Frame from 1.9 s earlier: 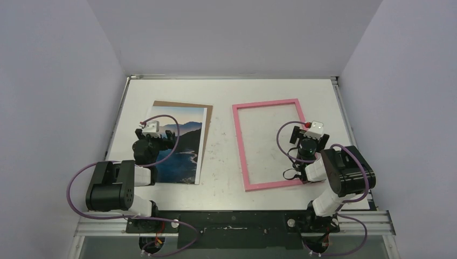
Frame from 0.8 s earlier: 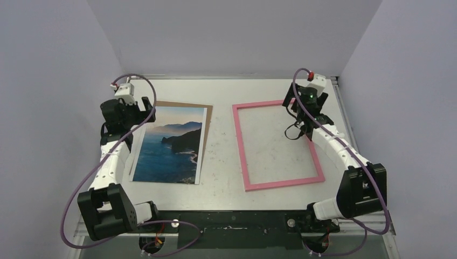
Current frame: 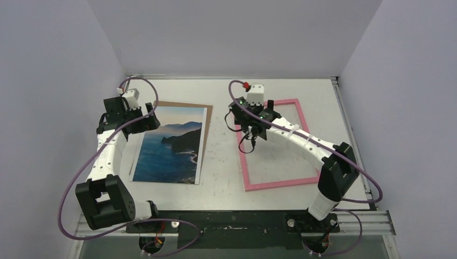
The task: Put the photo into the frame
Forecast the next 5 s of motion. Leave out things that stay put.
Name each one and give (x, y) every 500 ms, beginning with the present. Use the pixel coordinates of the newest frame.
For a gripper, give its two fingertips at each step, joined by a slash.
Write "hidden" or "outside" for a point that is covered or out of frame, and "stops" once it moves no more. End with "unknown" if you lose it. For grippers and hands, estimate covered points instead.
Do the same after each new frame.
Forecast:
pink wooden picture frame: (274, 142) (274, 142) (274, 143) (270, 141) (253, 131) (241, 122) (233, 115) (232, 115) (235, 116) (246, 118) (255, 118)
robot's left gripper: (140, 127)/(159, 124) (141, 132)/(159, 128) (142, 134)/(160, 130) (143, 138)/(162, 134) (146, 137)/(165, 133) (159, 137)/(176, 133) (169, 141)/(185, 137) (185, 142)/(201, 140) (208, 138)/(224, 137) (221, 136)/(237, 137) (236, 133)/(252, 137)
robot's right gripper: (245, 116)/(265, 117) (232, 135)/(251, 132) (229, 146)/(247, 142) (235, 144)/(239, 144) (221, 131)/(225, 131) (209, 114)/(212, 114) (214, 91)/(216, 93) (220, 92)/(221, 94) (228, 86)/(228, 89) (255, 90)/(255, 93) (263, 93)/(262, 95)

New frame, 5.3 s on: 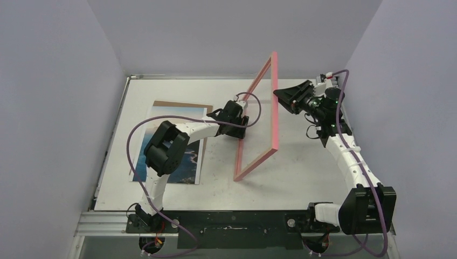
pink wooden picture frame: (258, 119) (255, 123) (253, 131) (254, 139) (258, 138) (261, 138) (263, 140) (262, 140) (262, 140) (265, 140) (270, 140)
robot's left gripper: (234, 133)/(243, 135) (223, 133)/(230, 134) (218, 132)/(225, 133) (219, 132)/(225, 132) (222, 133)/(234, 132) (224, 138)/(235, 137) (213, 142)/(228, 140) (127, 126)/(145, 121) (124, 145)/(142, 142) (135, 149)/(143, 147) (136, 148)/(145, 146)
robot's right gripper: (274, 93)/(275, 96) (282, 104)/(287, 112) (285, 118)/(291, 129) (281, 133)/(288, 145) (282, 131)/(293, 142) (286, 133)/(301, 141) (279, 118)/(297, 123) (197, 136)/(216, 133) (191, 142)/(208, 141) (200, 134)/(216, 136) (211, 133)/(228, 135)

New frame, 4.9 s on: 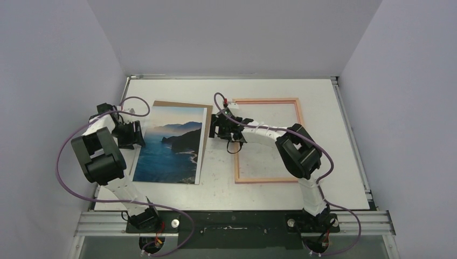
coastal landscape photo: (172, 144) (172, 144) (174, 143) (174, 143) (172, 141) (169, 138) (169, 138) (168, 137) (167, 136) (167, 136) (176, 134)
clear plastic sheet: (172, 143) (172, 143) (174, 142) (174, 142) (172, 140) (171, 137) (170, 137) (169, 136) (168, 135) (169, 134) (177, 132)
robot's right gripper: (211, 134)/(228, 135) (193, 135)/(209, 137) (191, 133)/(206, 137) (191, 133)/(206, 137) (188, 129)/(203, 133) (178, 126)/(188, 131) (182, 126)/(190, 130) (187, 127)/(190, 129) (190, 123)/(191, 124) (191, 125)/(191, 125) (197, 122)/(197, 122)

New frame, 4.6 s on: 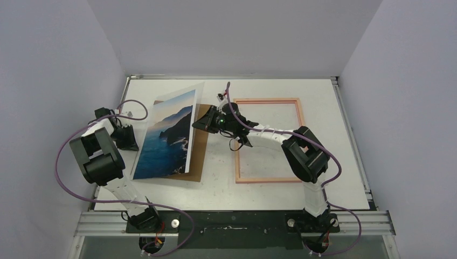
coastal landscape photo: (168, 136) (178, 133) (183, 132) (182, 132) (183, 134) (182, 136) stops
clear plastic sheet: (169, 134) (180, 131) (185, 129) (187, 128) (203, 126) (224, 121) (246, 115) (271, 110) (288, 116) (289, 119) (285, 120)
robot's left gripper: (138, 150)/(139, 150) (139, 151)/(139, 151) (141, 152)/(143, 152) (142, 152)/(143, 152) (142, 152)/(144, 152) (145, 152)/(147, 151) (132, 144)/(140, 142) (183, 127)/(198, 131) (228, 138)/(243, 144) (233, 141)/(239, 144) (229, 140)/(233, 142)
robot's right gripper: (192, 125)/(192, 125) (199, 117)/(200, 117) (204, 113)/(204, 113) (205, 113)/(205, 113) (221, 108)/(221, 108) (247, 102)/(247, 102) (255, 97)/(255, 97) (288, 87)/(288, 87) (301, 96)/(301, 96) (302, 98)/(302, 98) (295, 103)/(296, 103)

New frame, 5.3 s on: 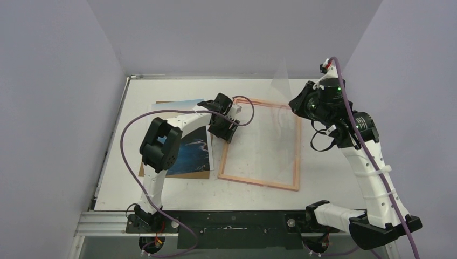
clear plastic sheet: (281, 120) (266, 112) (225, 105) (201, 100) (195, 98) (192, 97) (194, 98) (197, 100) (200, 102) (207, 109) (218, 120)
robot's left gripper: (221, 137)/(230, 142) (194, 104)/(211, 108) (151, 116)/(173, 119) (177, 128)/(191, 125) (179, 131)/(187, 124) (181, 119)/(182, 112) (180, 118)/(180, 113) (177, 115)/(178, 114) (177, 114)/(177, 114) (177, 114)/(177, 114) (185, 130)/(195, 124)
robot's right gripper: (291, 103)/(291, 103) (268, 92)/(268, 93) (226, 84)/(226, 84) (224, 75)/(224, 75) (226, 68)/(226, 68) (224, 72)/(224, 72) (233, 74)/(233, 74) (238, 84)/(238, 84) (232, 92)/(234, 93) (238, 98)/(239, 98) (247, 117)/(247, 117)

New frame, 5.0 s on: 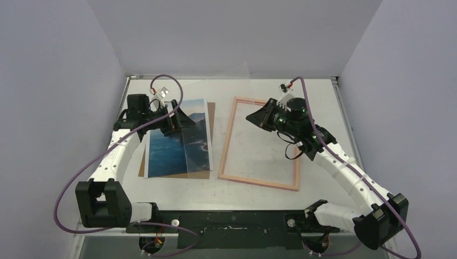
clear plastic sheet: (218, 120) (248, 132) (258, 135) (261, 137) (262, 139) stops
robot's left gripper: (185, 130)/(196, 124) (181, 136)/(196, 135) (182, 140)/(197, 141) (180, 143)/(195, 144) (180, 144)/(196, 147) stops
robot's right gripper: (248, 117)/(248, 117) (269, 126)/(269, 126) (275, 125)/(275, 125) (282, 129)/(282, 129) (283, 132)/(283, 132) (283, 135)/(283, 135) (286, 136)/(286, 136) (286, 138)/(286, 138) (287, 135)/(287, 136) stops

